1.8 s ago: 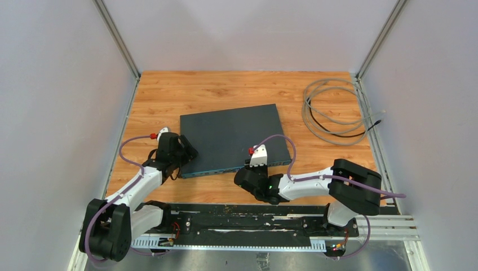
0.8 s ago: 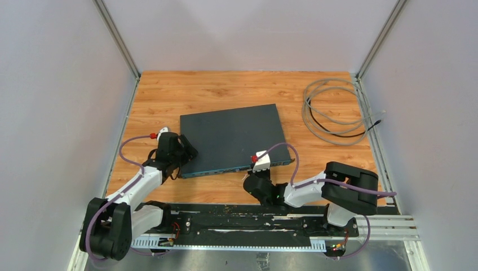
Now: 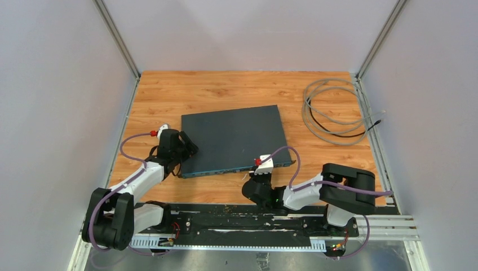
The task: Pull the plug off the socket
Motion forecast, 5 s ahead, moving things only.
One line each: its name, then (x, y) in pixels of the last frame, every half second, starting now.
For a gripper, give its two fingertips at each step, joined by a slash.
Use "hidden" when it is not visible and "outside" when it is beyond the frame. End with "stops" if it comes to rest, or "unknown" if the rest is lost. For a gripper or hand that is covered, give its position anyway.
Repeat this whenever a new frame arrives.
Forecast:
dark grey network switch: (233, 141) (239, 144) (242, 147) (243, 148) (243, 148) (243, 148) (243, 148) (243, 148) (243, 148) (243, 148) (240, 145)
small silver plug: hidden hidden hidden hidden hidden (288, 153) hidden hidden hidden (307, 144) hidden
robot's right gripper: (254, 170)/(255, 170) (258, 178)/(258, 178) (258, 182)/(259, 182) (258, 188)/(258, 188) (260, 207)/(260, 207) (270, 189)/(270, 189) (311, 148)/(311, 149) (304, 148)/(310, 149) (297, 148)/(317, 154) (282, 187)/(299, 190) (276, 180)/(293, 185)

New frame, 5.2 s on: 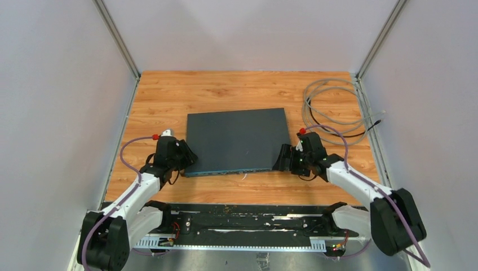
dark grey network switch: (238, 141) (230, 133) stops
small silver plug: hidden hidden hidden hidden hidden hidden hidden hidden (246, 158) (261, 157) hidden
robot's right gripper: (273, 167)/(291, 171) (265, 144)/(283, 145) (262, 152)/(279, 147) (247, 165)/(262, 157) (240, 160)/(252, 155) (241, 159)/(249, 156) (244, 158)/(246, 157) (244, 160)/(246, 159) (248, 165)/(250, 164) (263, 165)/(265, 164) (303, 164)/(305, 164)

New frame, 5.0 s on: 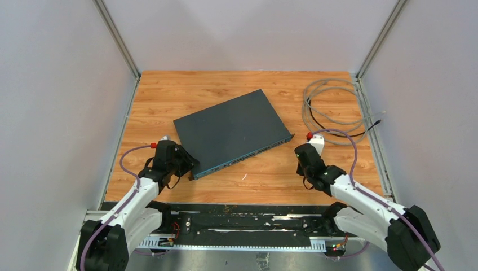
small silver plug: hidden hidden hidden hidden hidden hidden hidden hidden (238, 168) (258, 164) hidden
robot's left gripper: (191, 167)/(198, 162) (191, 167)/(198, 162) (191, 167)/(198, 162) (191, 167)/(198, 162) (191, 167)/(198, 162) (191, 167)/(198, 162) (191, 167)/(198, 162) (191, 167)/(198, 162) (193, 163)/(199, 158) (192, 163)/(197, 159) (168, 161)/(185, 148)
robot's right gripper: (302, 164)/(304, 164) (298, 167)/(313, 170) (262, 169)/(280, 164) (232, 170)/(244, 164) (226, 166)/(235, 162) (225, 166)/(232, 163) (229, 164)/(231, 163) (231, 166)/(232, 166) (240, 178)/(241, 177) (278, 168)/(279, 168) (286, 171)/(293, 171)

